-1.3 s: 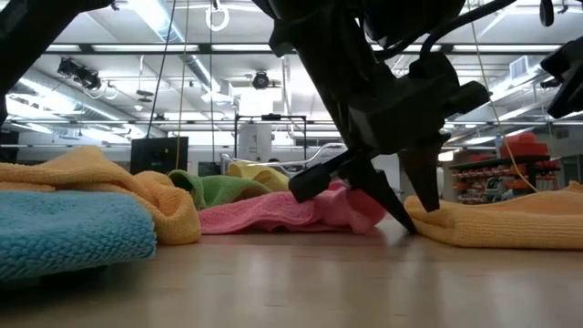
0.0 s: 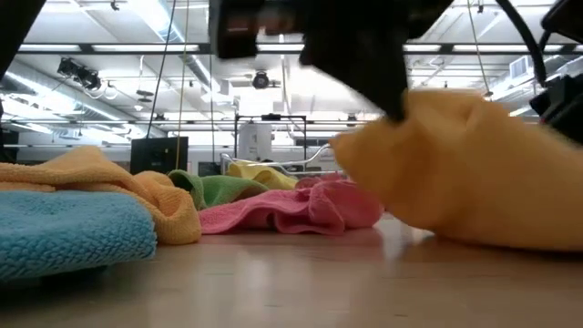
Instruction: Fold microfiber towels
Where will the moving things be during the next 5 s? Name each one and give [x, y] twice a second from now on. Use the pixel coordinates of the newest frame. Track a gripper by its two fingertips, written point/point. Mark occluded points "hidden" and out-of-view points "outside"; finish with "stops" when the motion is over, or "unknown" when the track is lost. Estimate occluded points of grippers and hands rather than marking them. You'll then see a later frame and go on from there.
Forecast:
orange microfiber towel: [478, 175] [493, 179] [508, 183] [521, 188] [527, 192] [539, 199] [541, 206] [537, 201] [537, 202] [537, 205] [537, 214]
robot's left gripper: [407, 120]/[406, 120] [432, 112]/[431, 112] [501, 126]/[499, 127] [528, 165]/[527, 166] [536, 187]/[536, 188] [534, 175]/[536, 190] [542, 159]/[546, 169] [521, 94]/[518, 98] outside outside outside
robot's right gripper: [529, 152]/[514, 157] [528, 216]/[508, 215] [541, 257]/[518, 252] [550, 260]/[525, 255] [552, 256]/[526, 251] outside/[569, 174] outside outside outside outside outside

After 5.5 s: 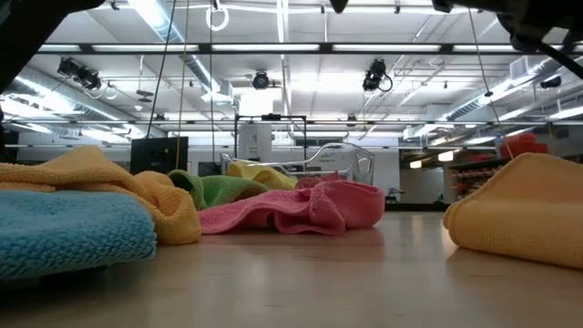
orange microfiber towel: [537, 213] [537, 213] [537, 213] [537, 213] [536, 214] [534, 215] [532, 216] [527, 218] [524, 222] [520, 224] [518, 220]
robot's left gripper: outside outside outside outside outside outside outside [574, 210]/outside [542, 220]/[550, 224] [523, 223]/[530, 226] [516, 180]/[522, 182]

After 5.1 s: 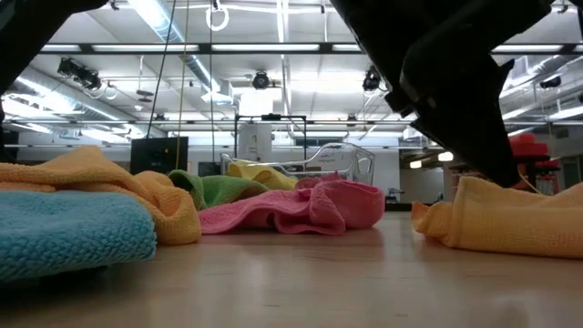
orange microfiber towel: [517, 219] [517, 216] [505, 165] [465, 105] [460, 161] [497, 191] [507, 195] [507, 196] [507, 197] [531, 151] [562, 92]
robot's left gripper: [509, 179]/[513, 180] [466, 147]/[468, 148] [431, 80]/[432, 80] [382, 10]/[382, 8] [355, 17]/[355, 15] [387, 14]/[387, 12] [397, 119]/[397, 119] [391, 123]/[391, 123] [391, 121]/[391, 121] [389, 121]/[388, 121] [370, 76]/[370, 76]
robot's right gripper: outside outside outside outside [451, 96]/[451, 96] [570, 153]/[566, 155] outside/[573, 147] outside/[557, 159] outside/[520, 173] [562, 215]/[529, 200] [556, 63]/[553, 64]

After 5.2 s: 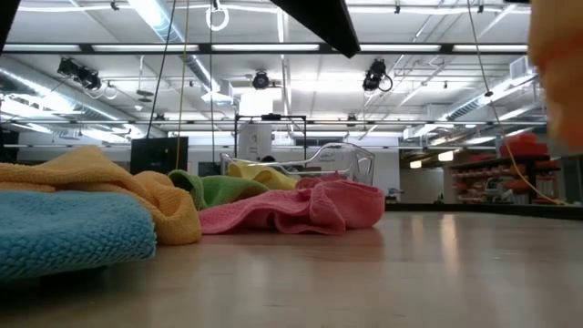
orange microfiber towel: [574, 68] [553, 119] [533, 170] [512, 220] [512, 221] [512, 221] [504, 195] [496, 169] [460, 251] stops
robot's left gripper: [356, 56]/[355, 55] [359, 52]/[358, 52] [351, 52]/[350, 52] [369, 38]/[368, 37] [449, 67]/[451, 64] [515, 164]/[524, 166] [398, 260]/[395, 263] [493, 52]/[494, 47] [460, 122]/[464, 106] outside [566, 173]/outside
robot's right gripper: outside [477, 83]/[477, 83] [527, 145]/[527, 145] [581, 119]/[547, 147] [562, 140]/[527, 149] outside/[560, 196] [571, 134]/[536, 138] [554, 118]/[519, 124] [556, 118]/[521, 124] outside outside

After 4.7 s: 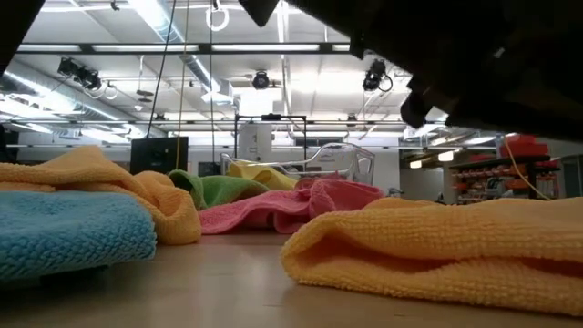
orange microfiber towel: [460, 251] [460, 251] [460, 251] [465, 246] [469, 241] [469, 244] [469, 244] [469, 244] [471, 243] [475, 234] [480, 223]
robot's left gripper: outside outside outside [568, 223]/outside outside outside outside outside outside outside outside

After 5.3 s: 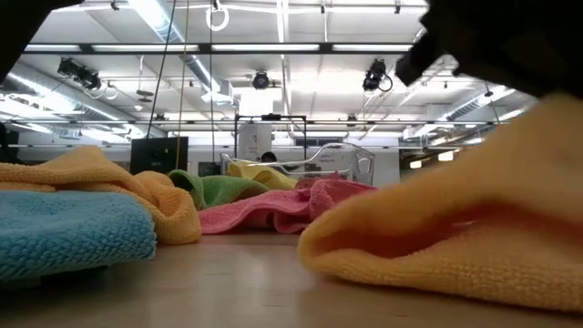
orange microfiber towel: [483, 216] [433, 210] [428, 214] [387, 232] [387, 232] [387, 234] [387, 235] [373, 215] [391, 166] [403, 139] [401, 141]
robot's left gripper: outside [421, 127]/[423, 127] [305, 143]/[306, 144] [309, 138]/[319, 146] [381, 130]/[405, 138] [392, 178]/[403, 209] [369, 197]/[371, 216] [368, 154]/[368, 154] outside outside outside
robot's right gripper: outside outside outside outside outside outside outside outside outside/[553, 133] [493, 20]/[442, 51] outside/[450, 53]

